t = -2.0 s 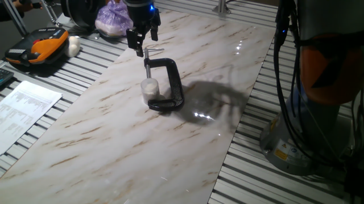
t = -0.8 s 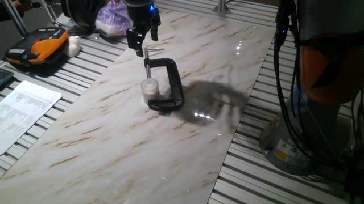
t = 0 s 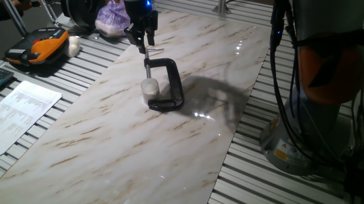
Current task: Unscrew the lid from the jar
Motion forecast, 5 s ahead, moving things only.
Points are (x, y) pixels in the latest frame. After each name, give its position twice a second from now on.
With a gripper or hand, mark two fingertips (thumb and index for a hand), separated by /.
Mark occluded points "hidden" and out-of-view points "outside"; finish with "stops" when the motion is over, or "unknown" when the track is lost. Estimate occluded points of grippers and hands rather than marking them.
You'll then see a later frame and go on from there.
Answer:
human hand: (27, 5)/(31, 2) (26, 5)/(30, 2) (26, 5)/(30, 2) (27, 6)/(31, 3) (28, 7)/(33, 3) (29, 7)/(34, 3) (30, 8)/(35, 4) (31, 10)/(36, 6) (33, 12)/(39, 8) (34, 12)/(41, 6) (34, 12)/(41, 5)
gripper: (143, 52)/(151, 45) (146, 47)/(147, 45) (146, 46)/(146, 46) (144, 49)/(144, 49) (141, 54)/(141, 54) (141, 55)/(141, 55) (140, 57)/(140, 57) (141, 62)/(141, 62) (144, 68)/(144, 68) (146, 74)/(146, 74) (146, 75)/(146, 75)

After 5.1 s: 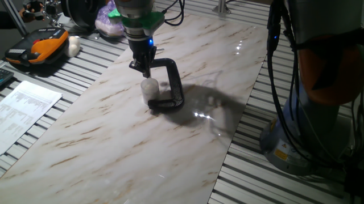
human hand: (34, 12)/(42, 5) (34, 12)/(42, 5) (34, 12)/(42, 5) (33, 10)/(39, 4) (29, 7)/(35, 3) (27, 6)/(32, 2) stops

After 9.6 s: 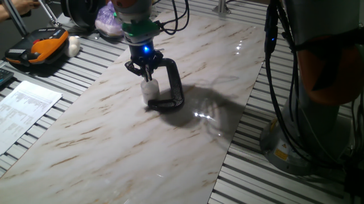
gripper: (146, 80)/(149, 78) (141, 80)/(153, 78) (137, 79)/(156, 77) (138, 78)/(157, 78) (139, 77)/(158, 79) (143, 78)/(156, 81) (143, 77)/(156, 82) (140, 73)/(158, 82) (139, 74)/(158, 83) stops

